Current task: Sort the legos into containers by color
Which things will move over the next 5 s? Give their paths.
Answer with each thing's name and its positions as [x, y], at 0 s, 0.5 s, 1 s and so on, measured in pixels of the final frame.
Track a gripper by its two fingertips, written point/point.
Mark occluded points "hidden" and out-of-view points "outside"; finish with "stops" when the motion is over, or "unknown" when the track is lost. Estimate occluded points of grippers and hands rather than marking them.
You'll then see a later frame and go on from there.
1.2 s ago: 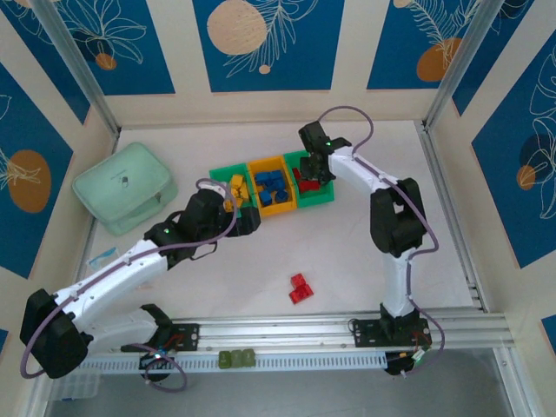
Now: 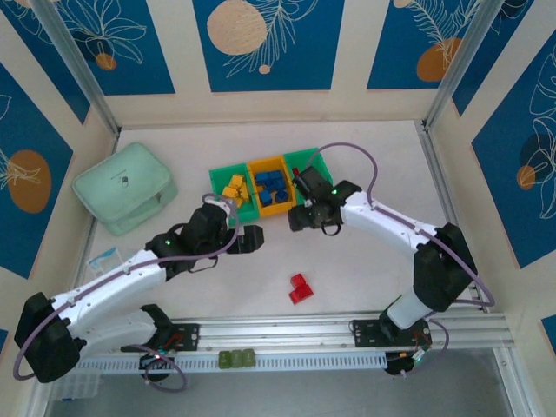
small square red brick: [298, 281] hidden hidden hidden [312, 218] hidden hidden [300, 170] stops
robot's left gripper: [233, 236]/[260, 234] [228, 246]/[256, 244] [226, 250]/[253, 246] [226, 251]/[254, 247] [228, 239]/[256, 238] [227, 224]/[255, 221] [225, 220]/[253, 216] [226, 219]/[254, 215] [223, 230]/[250, 227] [229, 245]/[255, 243] [224, 247]/[251, 244]
robot's right gripper: [299, 222]/[321, 218] [291, 270]/[314, 261] [291, 280]/[305, 273] [292, 275]/[301, 271] [304, 226]/[314, 225] [306, 173]/[315, 173] [297, 160]/[311, 159] [298, 164]/[317, 162] [304, 227]/[326, 224] [305, 277]/[330, 275] [291, 298]/[318, 290]

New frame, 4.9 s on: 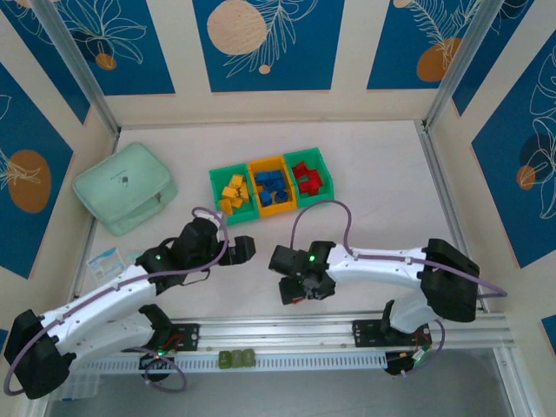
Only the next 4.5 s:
rectangular red brick: [301, 294] [300, 295] [299, 295] hidden hidden [302, 175] stops
robot's left gripper: [225, 248]/[252, 245] [221, 249]/[248, 246] [221, 249]/[248, 246] [221, 247]/[249, 244] [217, 224]/[246, 220] [215, 218]/[244, 213] [186, 206]/[217, 199] [141, 225]/[172, 218] [162, 208]/[192, 208] [161, 198]/[191, 198]
robot's right gripper: [292, 296]/[320, 289] [292, 300]/[317, 290] [293, 297]/[312, 289] [293, 275]/[312, 269] [302, 195]/[321, 195] [299, 165]/[321, 165] [320, 166]/[352, 166] [367, 205]/[397, 211] [352, 198]/[379, 198] [351, 196]/[378, 195]

